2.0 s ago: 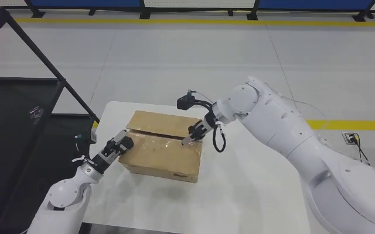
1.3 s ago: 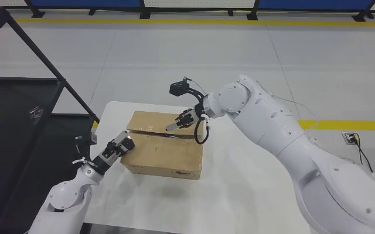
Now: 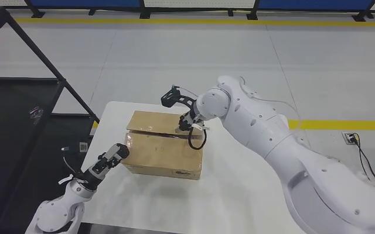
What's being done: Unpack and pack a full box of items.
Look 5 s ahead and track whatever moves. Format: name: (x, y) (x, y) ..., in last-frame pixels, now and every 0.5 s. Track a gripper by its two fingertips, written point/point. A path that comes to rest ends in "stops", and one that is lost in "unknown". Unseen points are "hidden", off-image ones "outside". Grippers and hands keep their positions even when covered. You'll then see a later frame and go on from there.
robot's left gripper: (125, 147)/(116, 146) (123, 147)/(114, 146) (123, 146)/(114, 144) (122, 147)/(112, 145) (123, 146)/(113, 142) (126, 144)/(119, 137) (125, 145)/(118, 138) (119, 148)/(109, 144) (116, 155)/(105, 154) (116, 158)/(105, 158) (119, 159)/(108, 158)
robot's right gripper: (174, 133)/(185, 122) (180, 140)/(190, 130) (179, 143)/(187, 133) (181, 137)/(181, 137) (178, 137)/(178, 137) (175, 137)/(176, 136) (173, 136)/(173, 135) (165, 132)/(176, 117) (178, 148)/(181, 116) (178, 148)/(183, 116) (179, 145)/(185, 121)

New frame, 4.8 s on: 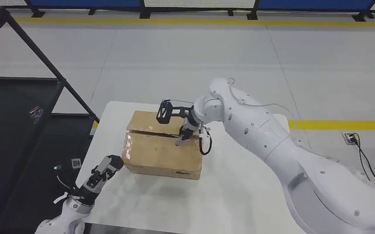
robot's left gripper: (119, 158)/(108, 158) (119, 159)/(108, 158) (117, 160)/(104, 160) (117, 160)/(104, 160) (117, 160)/(105, 160) (112, 152)/(98, 149) (117, 143)/(105, 134) (121, 139)/(113, 129) (127, 138)/(120, 128) (112, 134)/(105, 128) (119, 132)/(119, 132)
robot's right gripper: (177, 147)/(184, 116) (181, 139)/(183, 131) (181, 142)/(183, 134) (183, 139)/(183, 139) (178, 135)/(178, 135) (174, 138)/(174, 138) (175, 140)/(175, 140) (177, 144)/(177, 144) (180, 147)/(180, 146) (181, 147)/(181, 147) (179, 150)/(179, 150)

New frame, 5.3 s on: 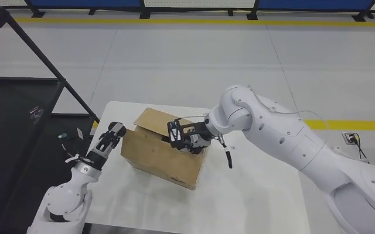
brown cardboard box: (166, 149) (167, 150) (168, 151) (169, 152) (170, 152) (173, 154) (174, 154) (173, 150) (173, 145) (173, 143) (173, 142)
robot's left gripper: (121, 123)/(121, 123) (131, 121)/(131, 121) (135, 122)/(136, 122) (139, 123)/(139, 123) (140, 123)/(140, 123) (142, 124)/(142, 124) (138, 124)/(138, 124) (140, 131)/(140, 131) (150, 126)/(150, 126) (152, 126)/(152, 126) (142, 121)/(142, 121)
robot's right gripper: (180, 152)/(180, 151) (181, 152)/(181, 152) (181, 153)/(181, 152) (181, 153)/(181, 152) (181, 154)/(181, 153) (181, 155)/(181, 155) (183, 155)/(183, 154) (188, 145)/(188, 145) (189, 137)/(190, 136) (181, 131)/(191, 107) (173, 124)/(185, 105)

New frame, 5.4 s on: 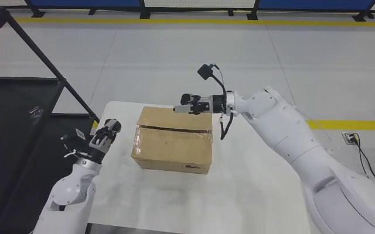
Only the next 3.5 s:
robot's left gripper: (116, 119)/(116, 119) (114, 121)/(114, 121) (114, 122)/(114, 122) (113, 123)/(113, 123) (113, 121)/(113, 121) (112, 120)/(112, 120) (113, 119)/(113, 119) (104, 116)/(104, 116)
robot's right gripper: (175, 110)/(183, 101) (162, 114)/(182, 122) (164, 119)/(183, 129) (179, 114)/(191, 128) (190, 115)/(199, 128) (195, 118)/(204, 131) (201, 118)/(208, 131) (228, 115)/(223, 120)

